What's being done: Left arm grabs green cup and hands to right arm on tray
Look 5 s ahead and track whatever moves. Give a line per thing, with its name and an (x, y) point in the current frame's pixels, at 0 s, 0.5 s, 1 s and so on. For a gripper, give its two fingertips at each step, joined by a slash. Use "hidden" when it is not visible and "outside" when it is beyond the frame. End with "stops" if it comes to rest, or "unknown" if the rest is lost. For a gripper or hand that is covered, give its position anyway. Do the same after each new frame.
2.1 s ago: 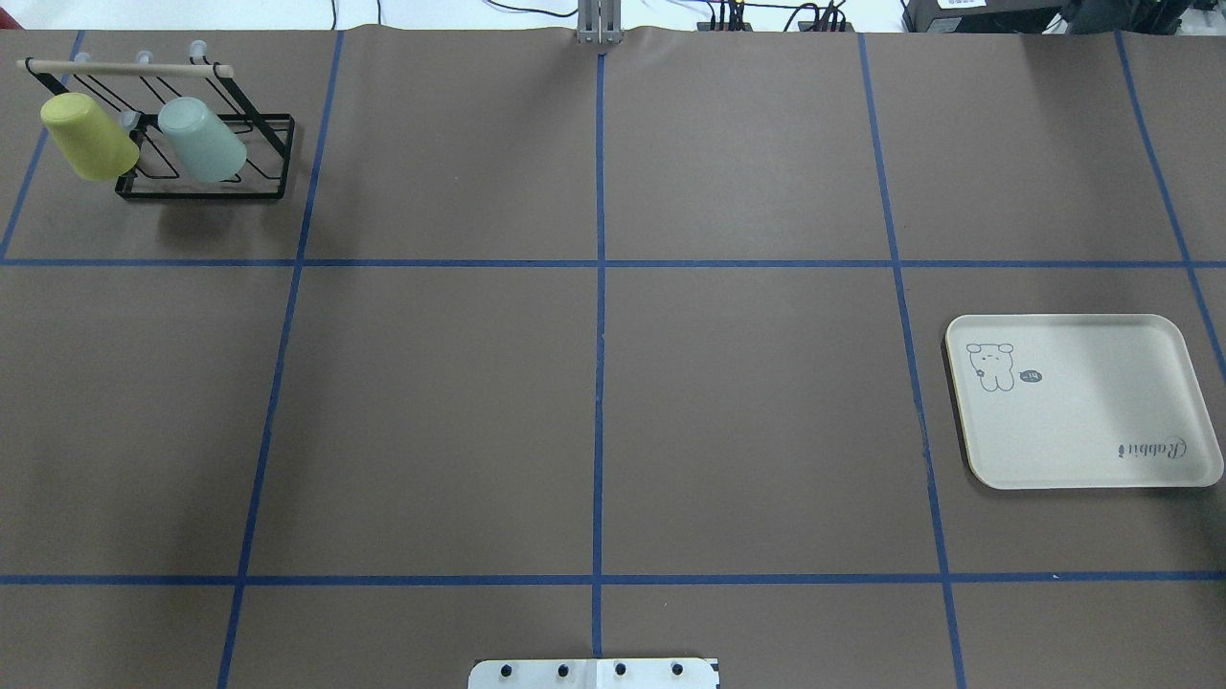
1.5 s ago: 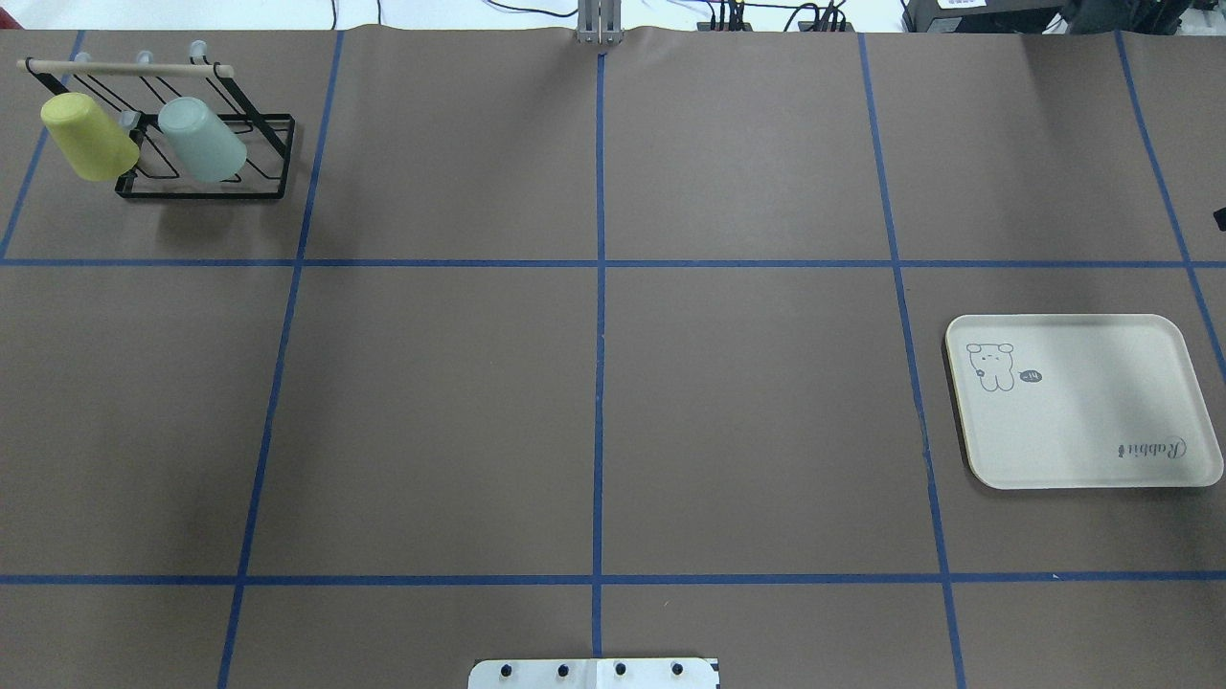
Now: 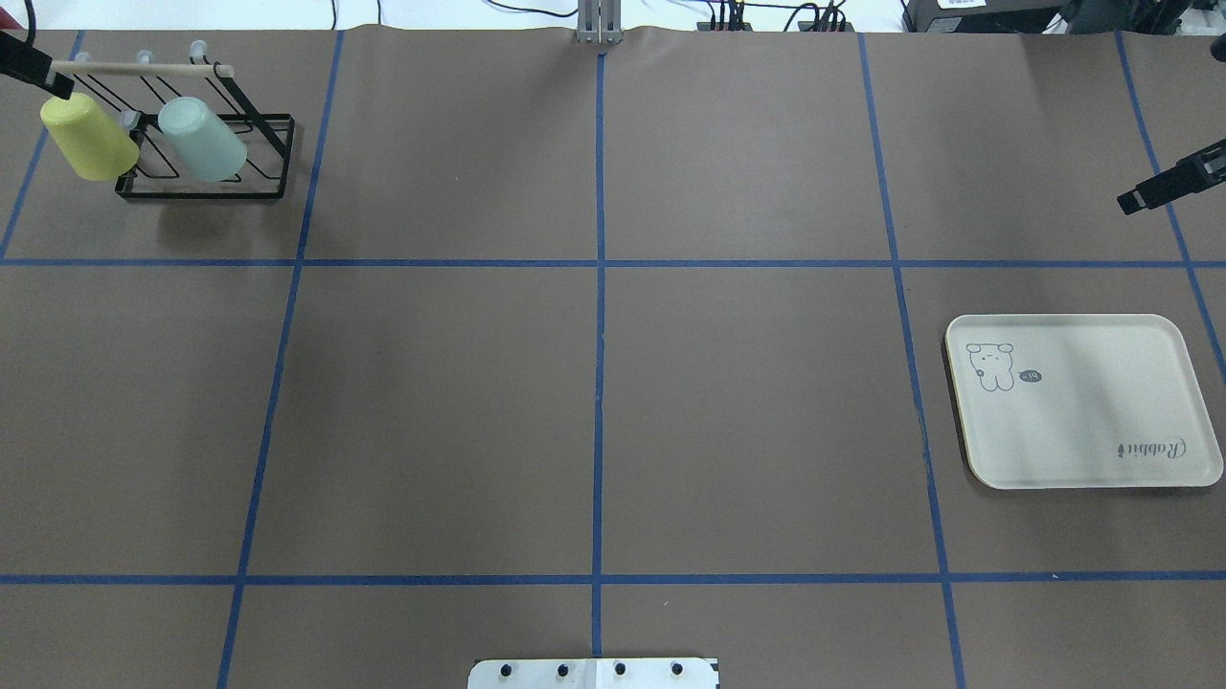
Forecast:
pale green cup: (201, 140) (201, 140) (201, 140) (201, 140) (201, 140) (201, 140) (201, 140) (197, 135) (191, 127) (175, 108) (163, 86)
robot's left gripper: (9, 80)/(75, 94) (96, 100)/(164, 108) (141, 118)/(212, 127) (151, 118)/(222, 128) (158, 119)/(229, 129) (169, 129)/(237, 141) (167, 130)/(234, 144) (167, 127)/(230, 141) (165, 119)/(215, 129) (149, 95)/(200, 104) (113, 67)/(168, 73)

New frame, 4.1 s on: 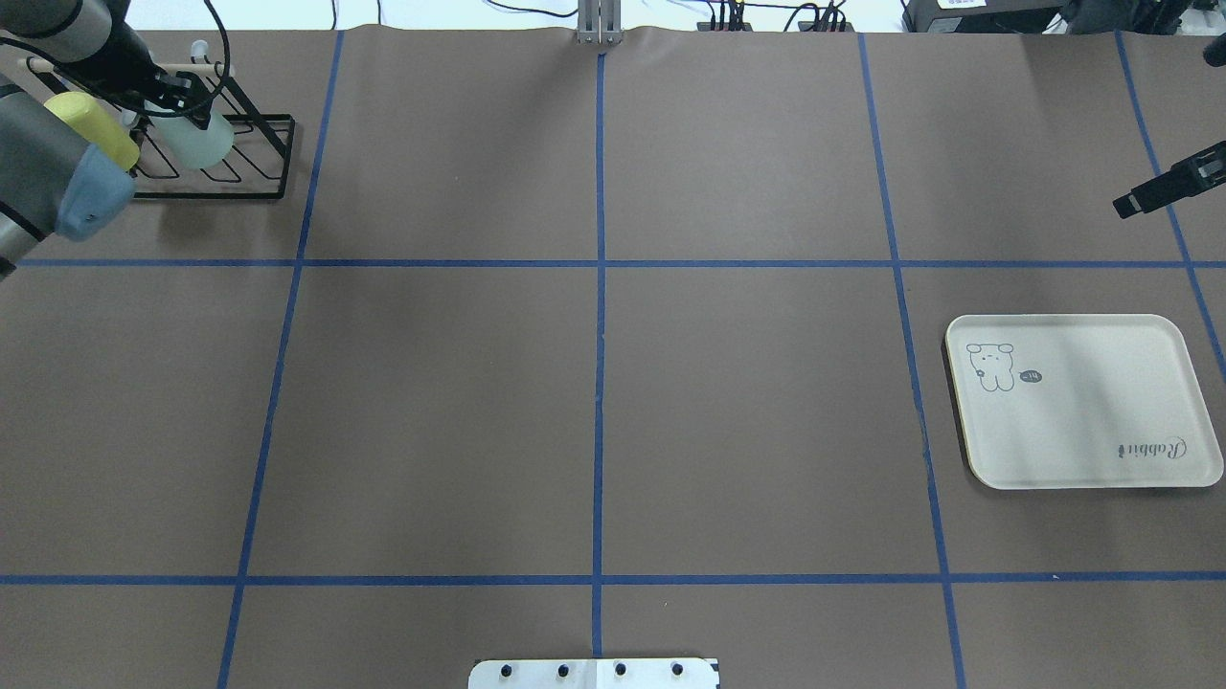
pale green cup: (190, 124) (169, 102) (167, 82) (183, 67) (216, 67) (320, 123) (418, 164) (465, 157) (512, 149) (534, 159) (545, 176)
robot's left gripper: (159, 112)/(209, 123) (144, 88)/(196, 97) (107, 64)/(164, 69) (126, 53)/(182, 48) (167, 61)/(218, 41) (296, 139)/(341, 108) (381, 174)/(421, 129) (444, 191)/(479, 132) (480, 180)/(501, 102) (498, 193)/(511, 106) (511, 212)/(525, 127)
robot's right gripper: (1121, 209)/(1182, 179) (1121, 209)/(1182, 179) (1121, 209)/(1184, 181) (1084, 178)/(1149, 171) (971, 135)/(1028, 160) (858, 98)/(905, 144) (782, 97)/(813, 153) (746, 112)/(760, 175) (727, 135)/(729, 202) (720, 83)/(700, 177) (704, 90)/(681, 189)

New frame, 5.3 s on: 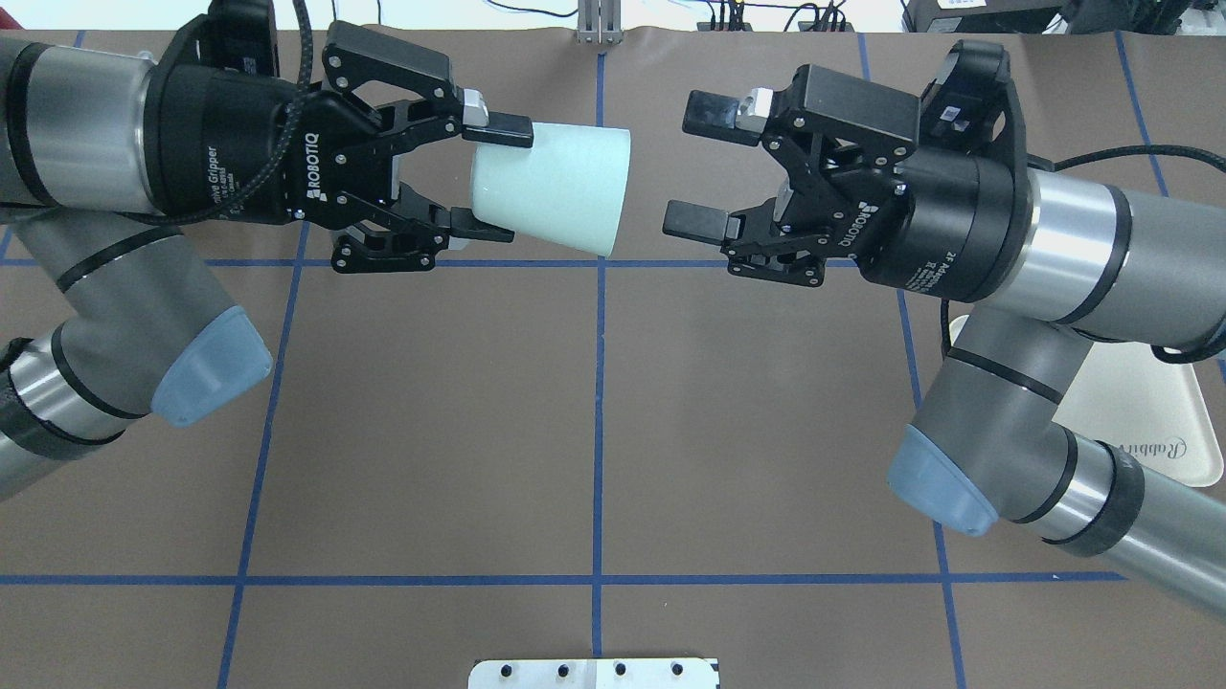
pale green cup: (552, 186) (555, 192) (556, 198) (554, 203) (553, 208) (553, 212) (554, 212) (554, 212) (554, 212) (556, 207) (566, 201)
robot's left gripper: (515, 218)/(531, 135) (519, 224)/(535, 141) (519, 229)/(536, 147) (514, 235)/(530, 153) (514, 241)/(530, 159) stops
robot's right gripper: (685, 113)/(667, 209) (648, 132)/(636, 226) (631, 118)/(621, 215) (635, 103)/(623, 202) (636, 90)/(622, 191) (621, 83)/(609, 187) (598, 79)/(592, 182) (577, 96)/(579, 172) (574, 100)/(578, 173) (567, 115)/(571, 162) (565, 134)/(566, 151)

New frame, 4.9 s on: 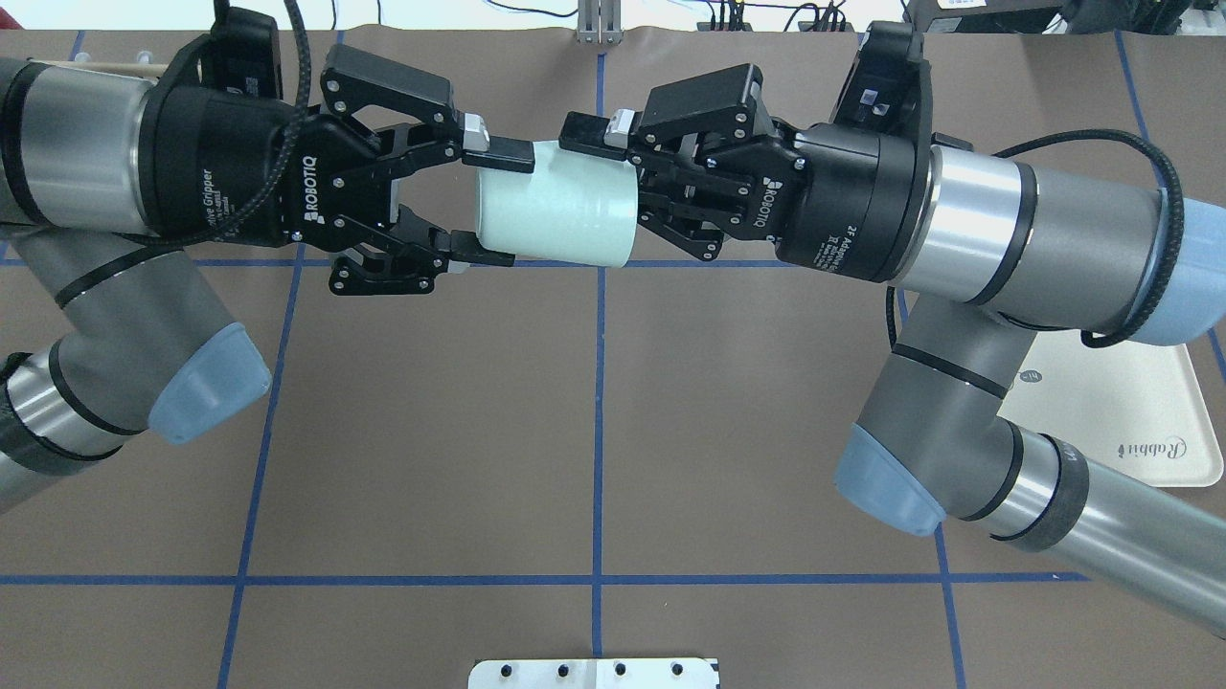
pale green cup: (557, 203) (593, 195) (629, 188) (672, 180) (728, 207) (811, 236) (897, 265) (975, 291) (1022, 309) (1074, 316) (1083, 322)
robot's left gripper: (518, 244)/(534, 162) (507, 255)/(531, 142) (501, 253)/(524, 142) (482, 257)/(506, 159) (438, 258)/(474, 190) (354, 231)/(409, 192) (234, 230)/(297, 220) (92, 206)/(160, 225) outside/(20, 239) outside outside
robot's right gripper: (565, 127)/(567, 156) (570, 147)/(570, 152) (611, 144)/(611, 149) (666, 143)/(668, 147) (707, 176)/(710, 178) (778, 188)/(781, 190) (865, 235)/(869, 235) (935, 285)/(940, 285) (986, 309)/(991, 308) (1038, 315)/(1043, 315) (1087, 316)/(1091, 316)

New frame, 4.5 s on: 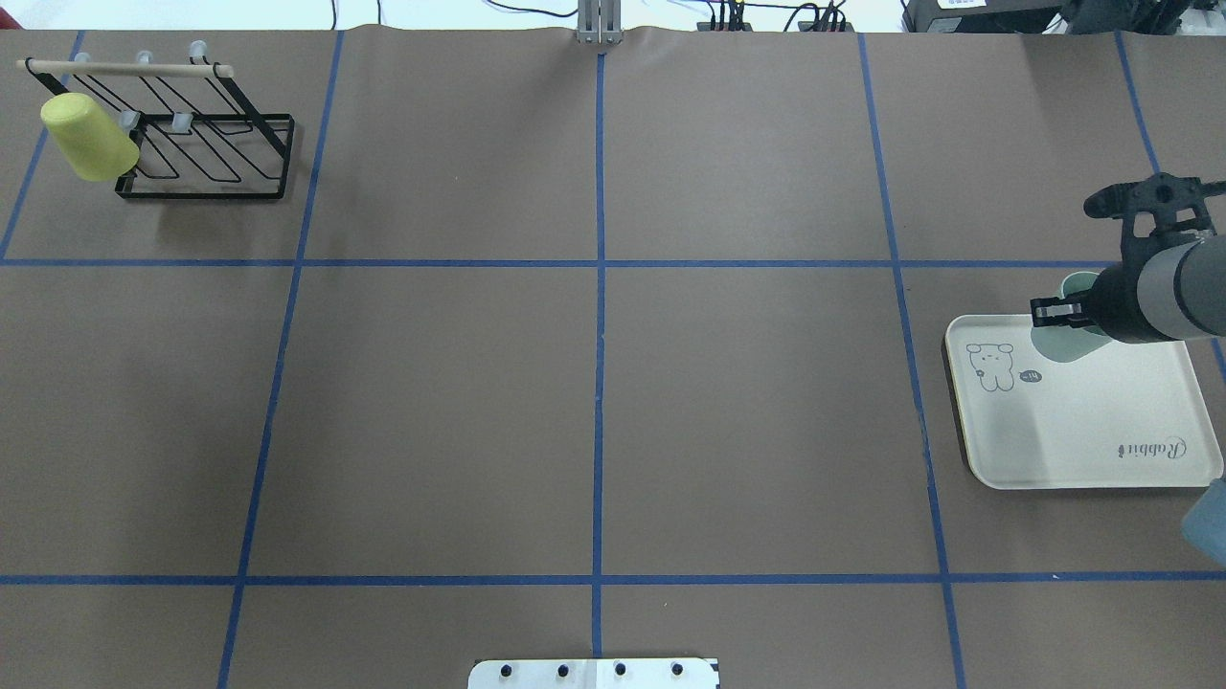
pale green cup: (1075, 316) (1083, 322) (1091, 329) stops
robot's right gripper: (1040, 316)/(1044, 315) (1088, 316)/(1092, 316) (1098, 327)/(1113, 326) (1077, 336)/(1152, 329) (1129, 321)/(1207, 307) (1218, 271)/outside outside outside outside outside outside

